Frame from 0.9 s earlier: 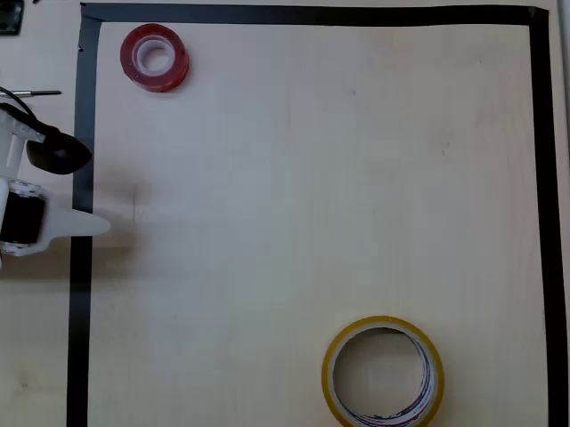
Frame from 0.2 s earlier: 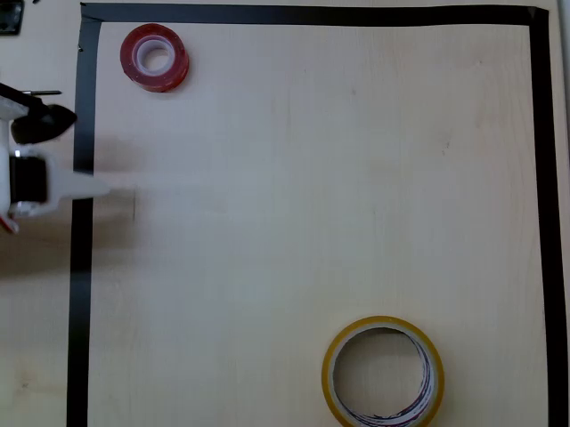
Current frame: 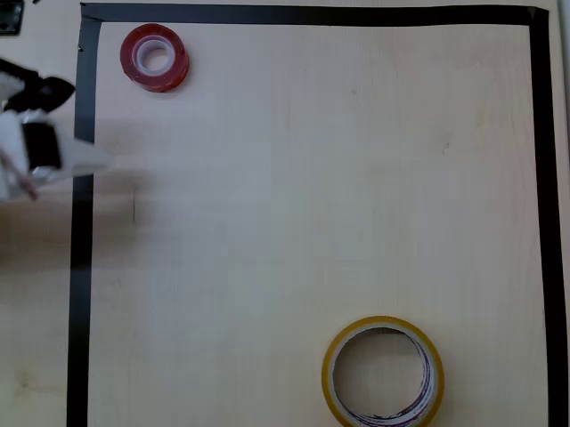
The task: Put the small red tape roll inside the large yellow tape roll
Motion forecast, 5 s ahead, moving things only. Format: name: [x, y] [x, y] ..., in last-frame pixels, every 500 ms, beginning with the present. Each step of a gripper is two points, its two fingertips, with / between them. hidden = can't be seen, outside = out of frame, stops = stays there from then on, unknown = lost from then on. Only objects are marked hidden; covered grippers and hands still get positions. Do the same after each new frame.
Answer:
small red tape roll: [155, 58] [155, 58] [155, 58] [155, 58] [153, 59] [150, 61] [146, 65] [143, 67] [146, 79] [191, 142] [308, 286]
gripper: [108, 163]/[108, 163] [138, 104]/[139, 103] [130, 72]/[145, 54] [133, 61]/[145, 44] [131, 71]/[144, 53] [114, 73]/[130, 53] [112, 72]/[130, 51] [112, 90]/[130, 70] [122, 94]/[129, 86] [180, 145]/[190, 138] [290, 305]/[302, 304]

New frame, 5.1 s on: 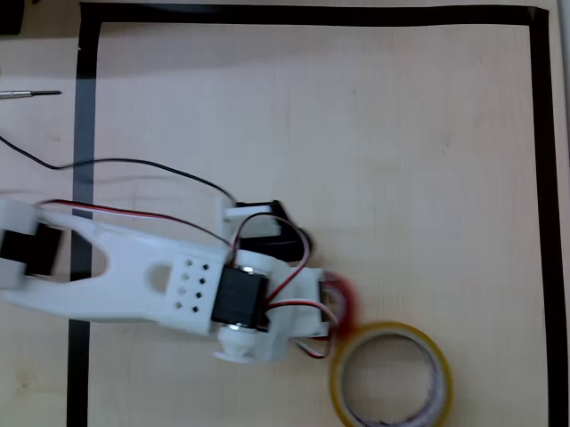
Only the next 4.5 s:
small red tape roll: [323, 305] [388, 350] [410, 424] [422, 408] [427, 401] stops
large yellow tape roll: [391, 382] [426, 412] stops
gripper: [299, 311]/[310, 310] [363, 354]/[374, 353] outside [382, 403]/[422, 408] [351, 374]/[390, 377] [296, 343]/[330, 343] [135, 235]/[158, 225] [65, 233]/[65, 233] [102, 220]/[102, 220] [102, 220]/[102, 220]

